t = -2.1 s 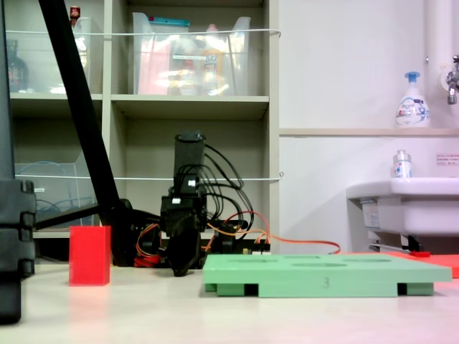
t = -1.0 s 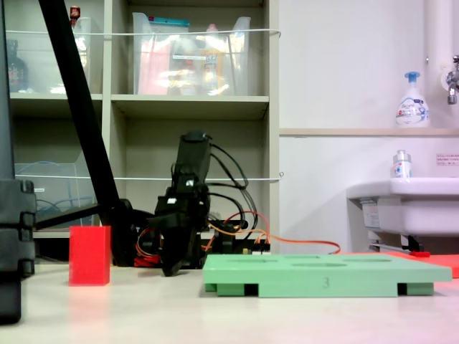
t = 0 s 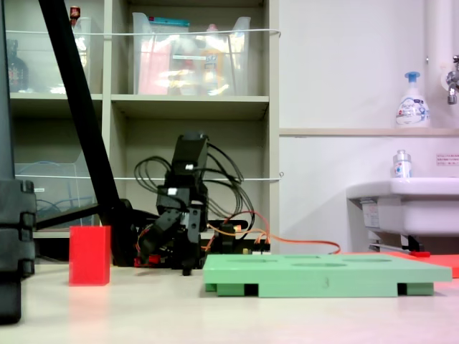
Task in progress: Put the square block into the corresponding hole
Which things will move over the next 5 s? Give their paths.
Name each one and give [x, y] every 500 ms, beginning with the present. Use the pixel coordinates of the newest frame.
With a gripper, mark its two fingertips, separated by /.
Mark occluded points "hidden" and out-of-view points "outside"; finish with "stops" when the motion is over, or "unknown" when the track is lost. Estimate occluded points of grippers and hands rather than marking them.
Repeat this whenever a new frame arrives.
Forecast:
gripper: [167, 296]/[182, 286] [162, 245]/[193, 241] [159, 234]/[178, 228] [152, 230]/[151, 225] [142, 230]/[137, 227] [139, 233]/[135, 231] [137, 237]/[134, 237] [138, 246]/[135, 253] [136, 251]/[131, 259] [133, 256]/[128, 263] [131, 256]/[125, 262]

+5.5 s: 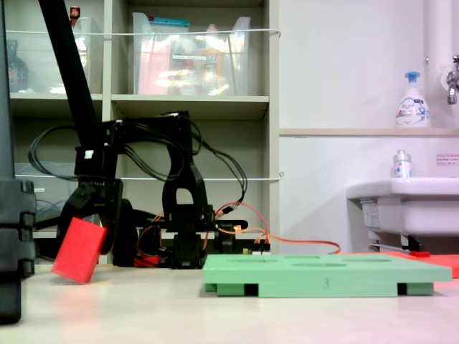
red square block: [80, 250] [96, 221] [157, 204] [217, 192] [260, 199] [285, 204] [295, 210] [303, 218] [311, 226] stops
gripper: [127, 253]/[120, 257] [135, 230]/[130, 231] [160, 211]/[174, 208] [193, 205]/[223, 202] [225, 210]/[261, 210] [244, 211]/[280, 211] [256, 217]/[290, 218] [258, 223]/[292, 225] [268, 232]/[301, 233] [273, 235]/[306, 236] [266, 233]/[298, 234]

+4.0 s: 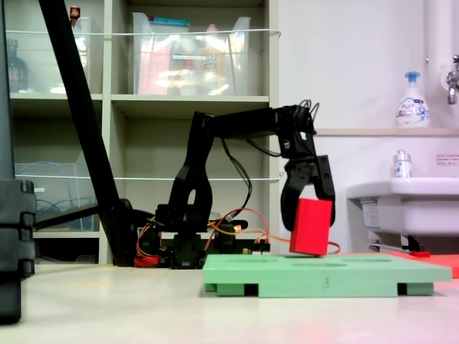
red square block: [311, 226] [311, 227] [310, 228] [307, 230] [304, 231] [303, 236] [303, 243] [302, 250] stops
gripper: [268, 232]/[301, 233] [273, 235]/[306, 236] [266, 233]/[298, 234] [263, 234]/[296, 235] [261, 236]/[294, 238] [263, 247]/[296, 249] [265, 253]/[298, 255] [240, 242]/[305, 244] [232, 196]/[299, 188] [203, 174]/[217, 129] [189, 289]/[196, 262]

